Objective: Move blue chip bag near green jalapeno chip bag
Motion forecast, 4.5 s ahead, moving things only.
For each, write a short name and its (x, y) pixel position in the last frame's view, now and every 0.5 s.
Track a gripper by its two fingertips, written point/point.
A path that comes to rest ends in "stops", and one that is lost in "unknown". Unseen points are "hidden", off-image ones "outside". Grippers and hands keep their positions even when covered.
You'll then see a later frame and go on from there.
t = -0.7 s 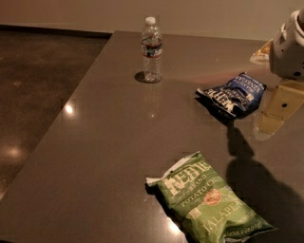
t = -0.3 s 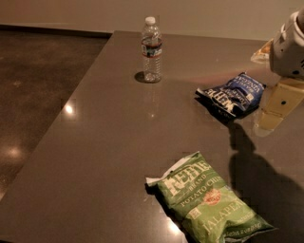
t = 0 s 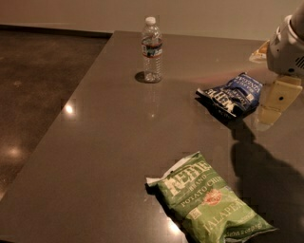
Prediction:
blue chip bag: (237, 96) (237, 96) (237, 96) (237, 96) (237, 96) (237, 99) (230, 105) (220, 112) (214, 122) (209, 128)
robot gripper: (261, 129)/(251, 59) (256, 123)/(243, 61) (248, 122)/(234, 67) (240, 124)/(227, 74) (232, 123)/(221, 80) (224, 112)/(218, 90) (213, 107)/(209, 96) (202, 106)/(199, 99) (195, 111)/(192, 105) (190, 115)/(187, 110)

